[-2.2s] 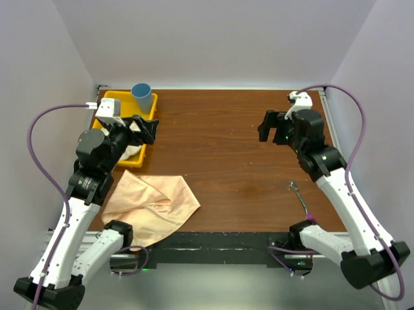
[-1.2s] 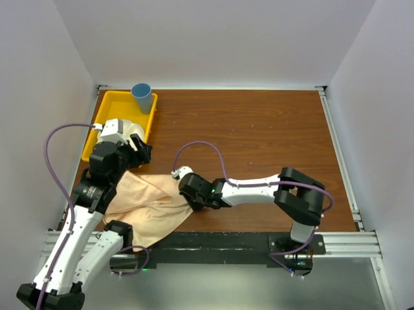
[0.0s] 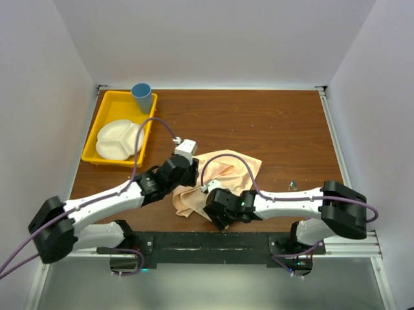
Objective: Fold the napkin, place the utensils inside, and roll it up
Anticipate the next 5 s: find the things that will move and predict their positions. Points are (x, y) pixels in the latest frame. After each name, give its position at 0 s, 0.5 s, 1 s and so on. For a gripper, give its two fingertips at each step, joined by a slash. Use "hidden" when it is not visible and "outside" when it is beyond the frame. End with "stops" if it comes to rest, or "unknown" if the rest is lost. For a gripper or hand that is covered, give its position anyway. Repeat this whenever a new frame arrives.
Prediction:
peach cloth napkin: (217, 183) (223, 178) (228, 173) (233, 174) (235, 164) (239, 142) (238, 147) (228, 161) (221, 164) stops
robot's left gripper: (187, 170)/(197, 173) (173, 168)/(190, 171) (184, 168)/(202, 174) (202, 174)/(221, 180) (203, 169)/(203, 169) (183, 126)/(183, 126) (178, 127)/(178, 127) (161, 147)/(178, 147) (190, 154)/(196, 156) (190, 163)/(198, 165) (189, 167)/(199, 169)
robot's right gripper: (217, 223)/(229, 212) (222, 214)/(223, 214) (235, 144)/(235, 144) (234, 138)/(234, 138) (249, 120)/(249, 120) (298, 87)/(298, 87) (286, 80)/(286, 80) (257, 133)/(273, 131) (238, 154)/(249, 152) (243, 173)/(252, 171) (242, 178)/(252, 176)

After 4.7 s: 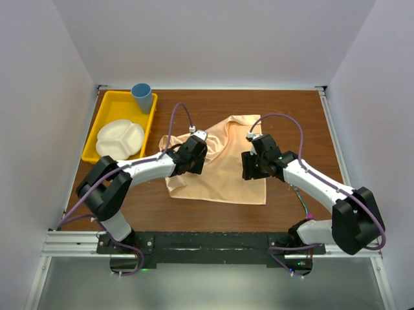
peach cloth napkin: (219, 164) (219, 164) (221, 164) (215, 154) (213, 152) (213, 152) (213, 152) (221, 152) (221, 152) stops
robot's left gripper: (189, 164)/(199, 167) (191, 167)/(197, 169) (193, 166)/(193, 166) (180, 103)/(180, 103) (175, 101)/(188, 102) (193, 165)/(201, 168) (190, 175)/(193, 176) (199, 178)/(200, 179) (200, 181)/(200, 181) (181, 184)/(181, 184) (157, 167)/(158, 167)
robot's right gripper: (243, 176)/(253, 175) (243, 178)/(251, 177) (246, 184)/(249, 184) (245, 180)/(248, 180) (237, 136)/(249, 137) (236, 152)/(246, 152) (251, 164)/(256, 164) (262, 164)/(264, 164) (257, 165)/(259, 166) (261, 162)/(264, 163) (215, 167)/(228, 162)

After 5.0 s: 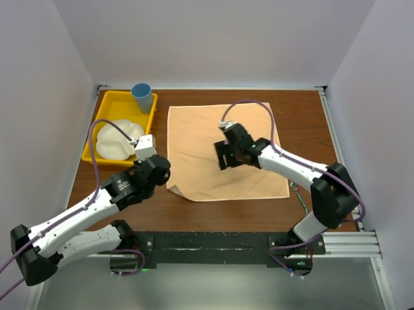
peach cloth napkin: (224, 152) (224, 152) (224, 152) (225, 151) (239, 141) (243, 137) stops
robot's left gripper: (159, 168)/(159, 168) (137, 160)/(138, 160) (135, 162)/(137, 161) (140, 162)/(143, 162) (169, 161)/(175, 161) (185, 153)/(191, 153) (184, 148)/(190, 148) (188, 145)/(194, 145) (191, 143)/(196, 143) (209, 120)/(209, 120) (207, 104)/(207, 104)
robot's right gripper: (221, 165)/(235, 161) (181, 196)/(192, 185) (173, 195)/(176, 192) (182, 178)/(182, 178) (233, 121)/(233, 121) (253, 109)/(253, 109) (260, 107)/(260, 107) (265, 106)/(265, 106) (266, 105)/(270, 106) (255, 125)/(270, 128) (272, 160)/(276, 162)

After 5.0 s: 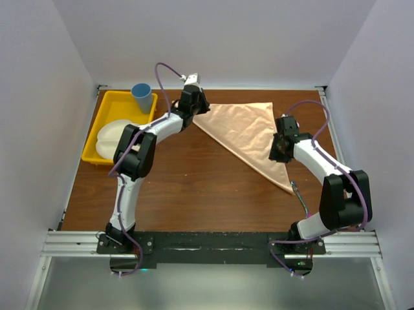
robot's left gripper: (208, 104)/(208, 104) (193, 106)/(193, 106) (191, 104)/(191, 104) (184, 105)/(184, 105) (180, 106)/(180, 106) (185, 109)/(190, 108) (184, 132)/(193, 132) (180, 145)/(188, 145) (181, 145)/(188, 145) (182, 142)/(190, 142) (190, 115)/(191, 115)
robot's right gripper: (272, 159)/(276, 160) (274, 178)/(276, 179) (277, 181)/(281, 183) (285, 190)/(288, 192) (286, 188)/(290, 190) (274, 136)/(285, 141) (271, 115)/(279, 119) (272, 111)/(276, 113) (273, 107)/(273, 107) (271, 105)/(272, 105) (275, 107)/(286, 113)

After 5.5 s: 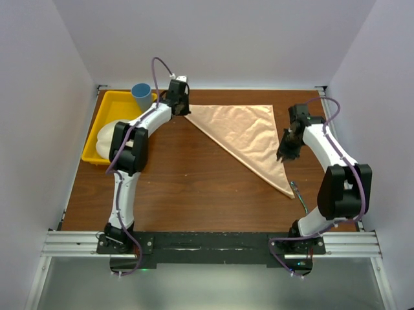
iridescent metal fork: (303, 203) (303, 203) (303, 203) (303, 203) (303, 203) (303, 203) (305, 200) (315, 192) (293, 164) (257, 130) (238, 129)
robot's left gripper: (186, 111)/(186, 111) (178, 111)/(178, 111) (178, 110)/(178, 110) (187, 105)/(192, 105) (184, 120)/(193, 122) (187, 124)/(195, 125) (187, 122)/(195, 124) (187, 124)/(194, 125) (186, 126)/(193, 127) (174, 128)/(181, 129) (167, 130)/(175, 130)
robot's right gripper: (278, 159)/(281, 160) (283, 179)/(285, 180) (284, 188)/(286, 189) (287, 165)/(301, 179) (300, 179)/(304, 196) (305, 192)/(303, 209) (303, 196)/(301, 202) (306, 194)/(306, 194) (327, 163)/(327, 163) (261, 115)/(261, 115) (237, 139)/(237, 139)

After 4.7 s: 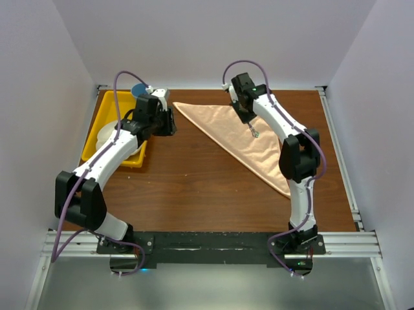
iridescent metal fork: (246, 119) (234, 134) (228, 138) stops
robot's left gripper: (168, 129)/(176, 129) (167, 130)/(175, 130) (167, 130)/(175, 130) (167, 130)/(175, 130) (166, 130)/(175, 130) (173, 120)/(181, 120) (175, 112)/(182, 110) (174, 109)/(177, 107) (186, 102)/(186, 102) (219, 117)/(219, 117) (233, 130)/(233, 130)
robot's right gripper: (247, 121)/(247, 121) (236, 141)/(236, 141) (231, 142)/(231, 142) (232, 142)/(232, 142) (231, 145)/(233, 142) (228, 139)/(241, 132) (234, 140)/(250, 133) (242, 135)/(258, 130) (241, 140)/(257, 136) (242, 142)/(258, 140) (245, 142)/(262, 142)

